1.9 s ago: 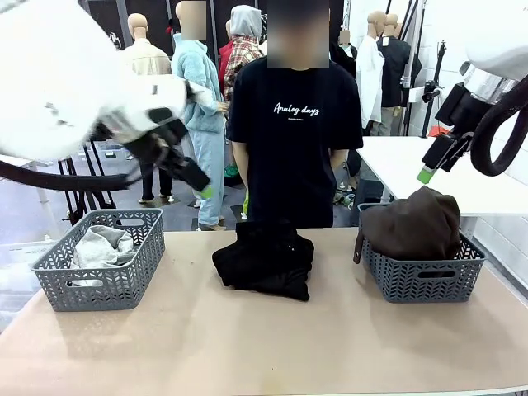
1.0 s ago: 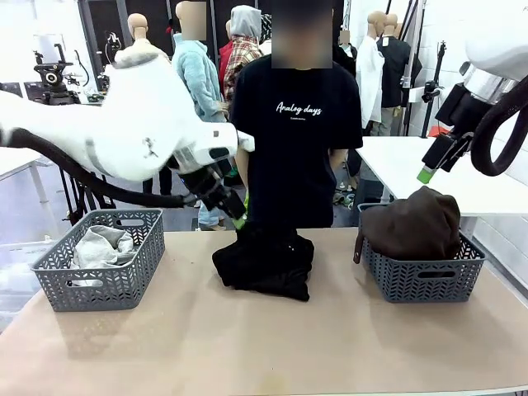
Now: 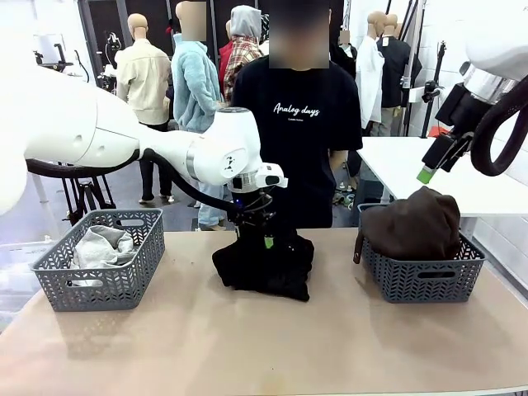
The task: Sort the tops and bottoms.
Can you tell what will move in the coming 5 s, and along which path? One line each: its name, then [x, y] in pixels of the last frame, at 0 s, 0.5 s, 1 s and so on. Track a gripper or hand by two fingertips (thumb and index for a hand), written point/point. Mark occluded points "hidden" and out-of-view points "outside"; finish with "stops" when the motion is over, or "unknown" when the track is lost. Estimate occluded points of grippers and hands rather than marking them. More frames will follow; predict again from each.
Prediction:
large black garment: [260, 250] [260, 250] [260, 251] [260, 251] [260, 252] [260, 252] [252, 238] [243, 225] [235, 210] [254, 204] [255, 203]
robot's left gripper: [269, 246]/[244, 236] [266, 246]/[241, 236] [270, 250]/[246, 241] [269, 252]/[253, 246] [263, 253]/[258, 251] [262, 252]/[259, 251] [258, 206]/[255, 205] [246, 162]/[243, 160] [245, 162]/[242, 161] [254, 114]/[251, 112] [255, 114]/[252, 112]

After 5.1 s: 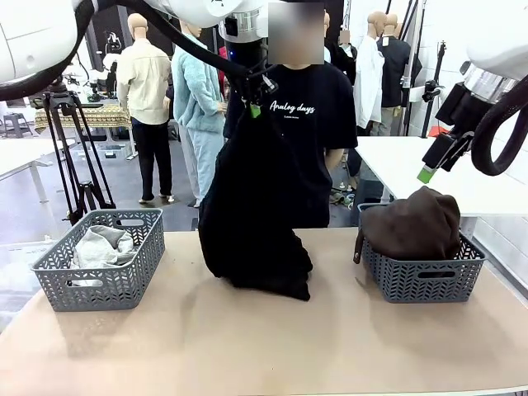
hand on the left: outside outside outside outside outside [207, 222]/[201, 224] [164, 190]/[157, 196] [133, 172]/[126, 182] [132, 176]/[123, 189] stops

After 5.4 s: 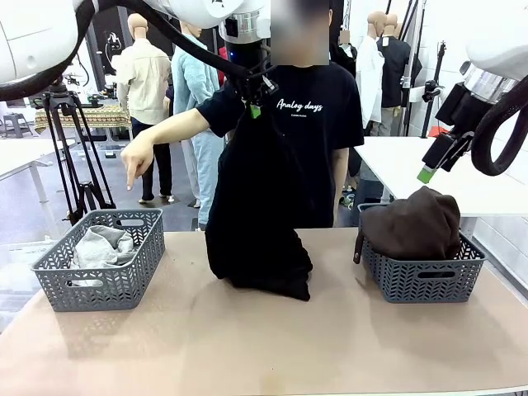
large black garment: [257, 203] [240, 172] [171, 148] [137, 150] [106, 157] [74, 163] [106, 176] [102, 210] [101, 228] [104, 227] [104, 238]
hand on the left: [137, 176]/[129, 190] [137, 173]/[129, 186] [135, 172]/[128, 185] outside outside [192, 209]/[185, 213] [197, 211]/[190, 216] [243, 217]/[238, 221] outside outside outside
robot's left gripper: [255, 114]/[252, 112] [227, 78]/[223, 76] [152, 53]/[148, 51] [125, 52]/[121, 50] [112, 54]/[108, 51] [58, 54]/[52, 51] [76, 87]/[71, 84] [95, 128]/[91, 126] [95, 171]/[91, 170] [103, 170]/[99, 169] [101, 217]/[97, 216]

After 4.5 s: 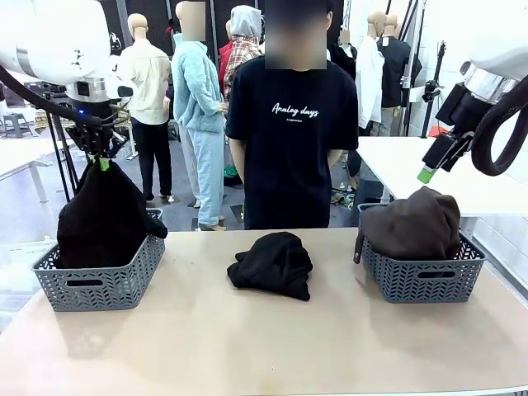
large black garment: [104, 227] [104, 238] stops
robot's left gripper: [103, 170]/[99, 169] [101, 217]/[97, 216] [104, 237]/[100, 237] [106, 233]/[87, 232] [105, 214]/[71, 214] [103, 205]/[68, 205] [104, 208]/[69, 207] [104, 208]/[69, 207] [104, 208]/[69, 207] [104, 208]/[69, 207] [116, 183]/[84, 183]

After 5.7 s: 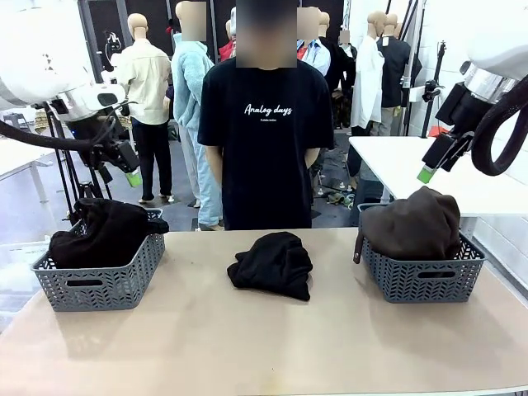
robot's left gripper: [137, 185]/[111, 181] [160, 190]/[141, 182] [190, 162]/[178, 148] [196, 167]/[185, 157] [203, 188]/[193, 178] stops
robot's right gripper: [445, 170]/[423, 180] [445, 170]/[423, 180] [444, 170]/[423, 180] [444, 170]/[423, 180] [444, 170]/[423, 180] [436, 151]/[417, 166] [326, 182]/[316, 196] [301, 202]/[289, 214] [309, 209]/[297, 222] [294, 217]/[281, 231] [279, 236]/[266, 251]

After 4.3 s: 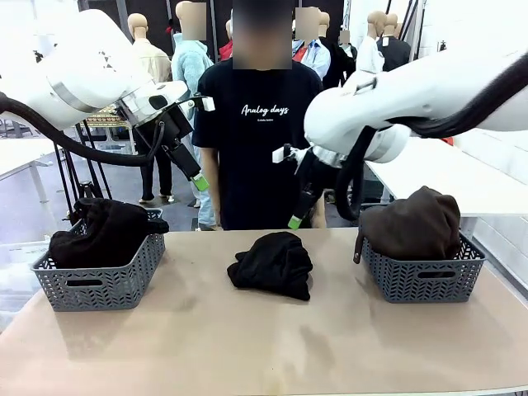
smaller black garment: [273, 266] [273, 266] [273, 266] [273, 266] [273, 266] [274, 266] [275, 265] [291, 240] [297, 256] [296, 233] [312, 176]
robot's right gripper: [304, 214]/[291, 227] [282, 228]/[269, 241] [279, 245]/[266, 260] [283, 252]/[270, 267] [283, 260]/[274, 271] [281, 265]/[279, 268] [280, 253]/[280, 253] [297, 186]/[297, 187] [295, 200]/[295, 200] [305, 156]/[305, 156] [317, 70]/[317, 70]

